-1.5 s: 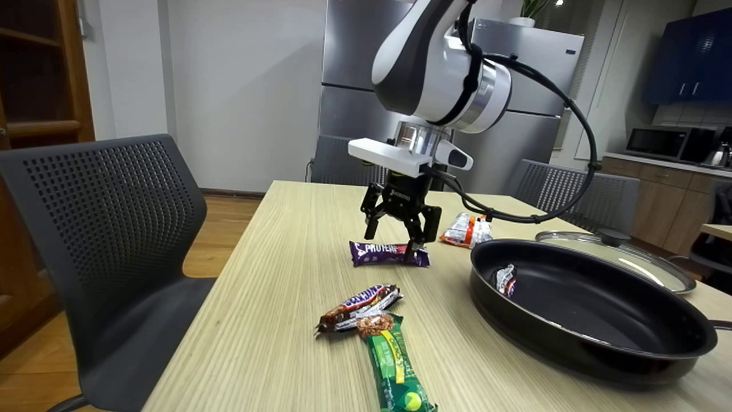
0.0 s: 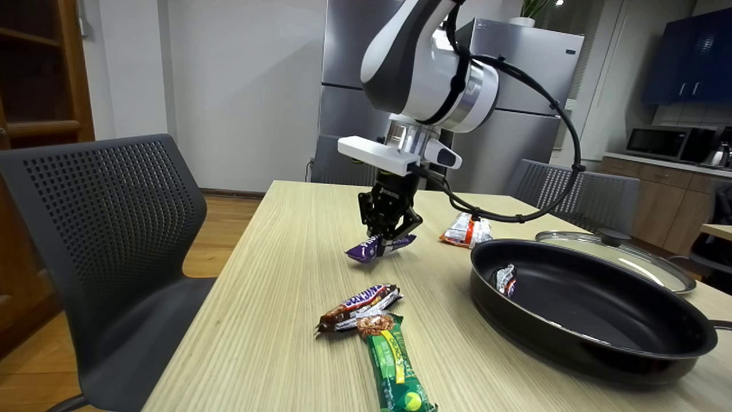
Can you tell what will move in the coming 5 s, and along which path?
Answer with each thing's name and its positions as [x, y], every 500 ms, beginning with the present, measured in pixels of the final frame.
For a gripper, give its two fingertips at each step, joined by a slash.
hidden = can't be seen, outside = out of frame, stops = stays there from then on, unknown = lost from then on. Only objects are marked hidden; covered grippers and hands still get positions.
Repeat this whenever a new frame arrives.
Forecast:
purple protein bar: [381, 246] [404, 237] [427, 227] [455, 222] [504, 234] [542, 248] [543, 265] [544, 282] [537, 282] [530, 283] [526, 284]
gripper: [377, 257]/[371, 254] [373, 237]/[367, 233] [404, 227]/[397, 224] [454, 229]/[446, 227] [511, 239]/[502, 237] [546, 257]/[536, 255] [557, 279]/[547, 276] [545, 291]/[535, 289] [536, 294]/[519, 289] [549, 284]/[498, 270] [531, 260]/[472, 243]

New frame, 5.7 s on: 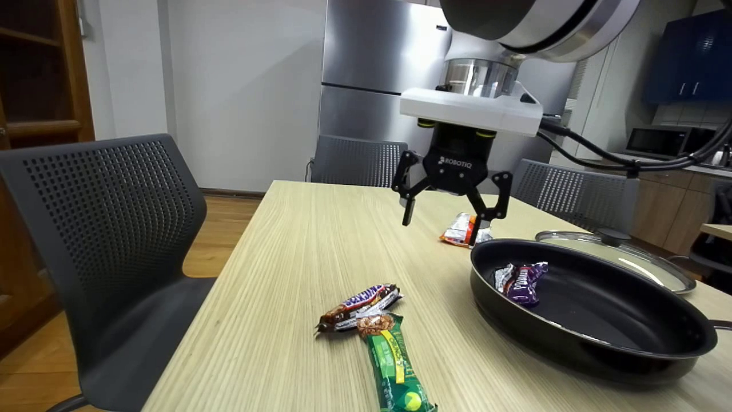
green granola bar: [393, 364] [393, 364] [393, 364] [393, 364] [393, 364] [393, 364] [393, 364] [400, 360] [405, 318] [436, 270] [486, 248]
gripper: [469, 243]/[408, 226] [436, 240]/[372, 226] [421, 260]/[350, 258] [411, 286]/[338, 292] [425, 319]/[352, 334] [432, 338]/[361, 359] [423, 354]/[373, 370] [407, 356]/[378, 365] [411, 313]/[383, 319] [441, 265]/[414, 269] [493, 247]/[466, 247]

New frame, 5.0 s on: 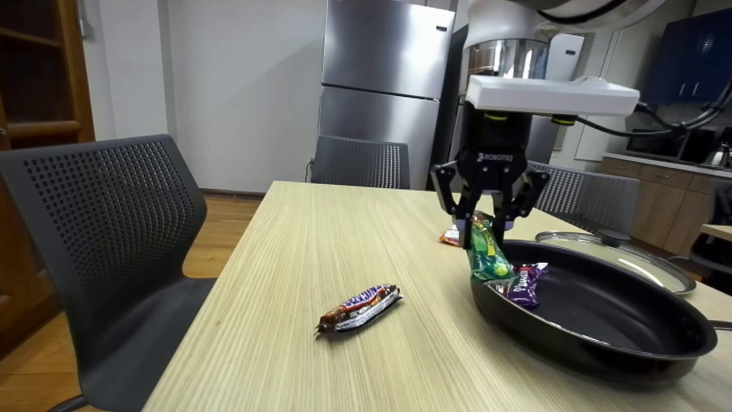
green granola bar: [486, 248] [533, 258] [566, 268] [569, 278] [557, 289] [555, 297] stops
gripper: [493, 247]/[466, 247] [549, 260]/[521, 257] [579, 268]/[550, 264] [586, 282]/[557, 275] [572, 292]/[544, 284] [580, 294]/[532, 281] [589, 288]/[524, 271] [579, 273]/[514, 256] [551, 243]/[487, 228] [508, 231]/[443, 217] [461, 238]/[393, 221]

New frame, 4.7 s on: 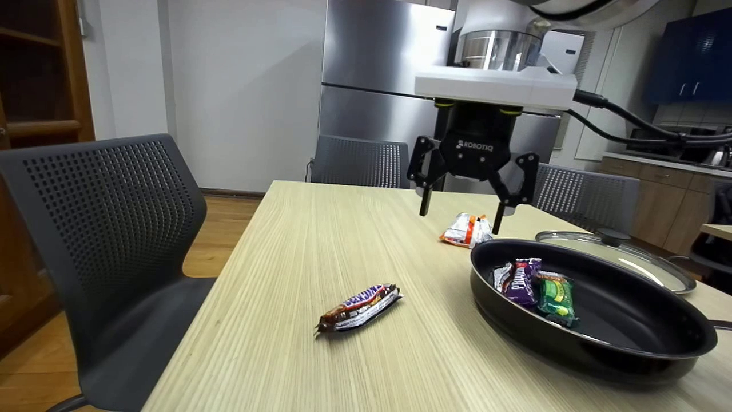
brown Snickers bar: [359, 309] [359, 309] [359, 309] [359, 309] [359, 309] [353, 307] [342, 303] [341, 301] [355, 284] [395, 255] [452, 249]
gripper: [492, 231]/[426, 216] [447, 245]/[379, 227] [419, 274]/[355, 255] [394, 297]/[336, 277] [386, 312]/[329, 292] [385, 318]/[329, 297] [361, 310]/[335, 299] [352, 306]/[343, 302] [359, 289]/[352, 286] [397, 257]/[389, 254] [472, 244]/[462, 241]

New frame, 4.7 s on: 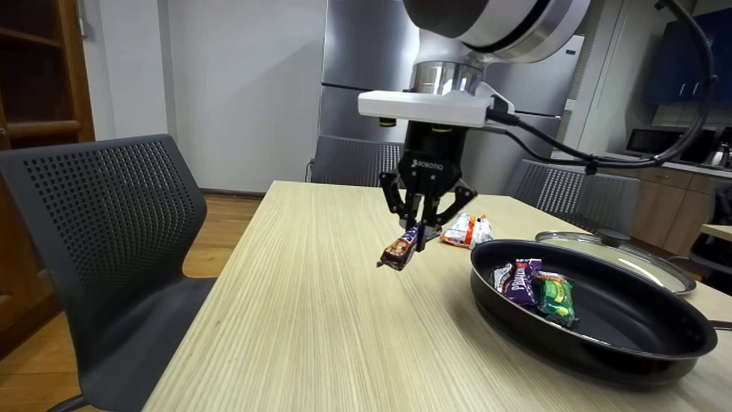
brown Snickers bar: [408, 245] [474, 251] [541, 256] [594, 264] [596, 282] [597, 300] [599, 311] stops
gripper: [419, 250]/[410, 248] [499, 242]/[489, 240] [563, 251]/[553, 249] [601, 273]/[590, 271] [615, 301]/[603, 299] [606, 311]/[594, 309] [612, 311]/[579, 304] [630, 293]/[560, 280] [636, 258]/[567, 245] [649, 232]/[581, 218] [659, 226]/[591, 212]

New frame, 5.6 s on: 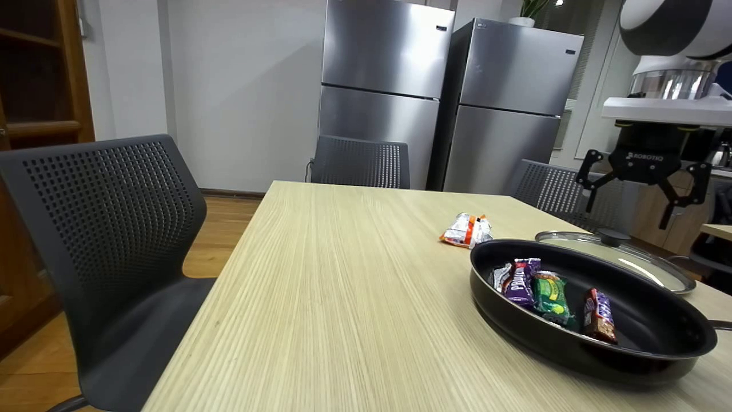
gripper: [659, 228]/[591, 214] [661, 224]/[595, 210] [661, 222]/[599, 208] [659, 225]/[602, 211] [655, 232]/[600, 218] [650, 238]/[598, 224] [641, 241]/[591, 228] [637, 242]/[589, 230] [634, 245]/[587, 232] [625, 246]/[593, 238] [625, 246]/[593, 237]

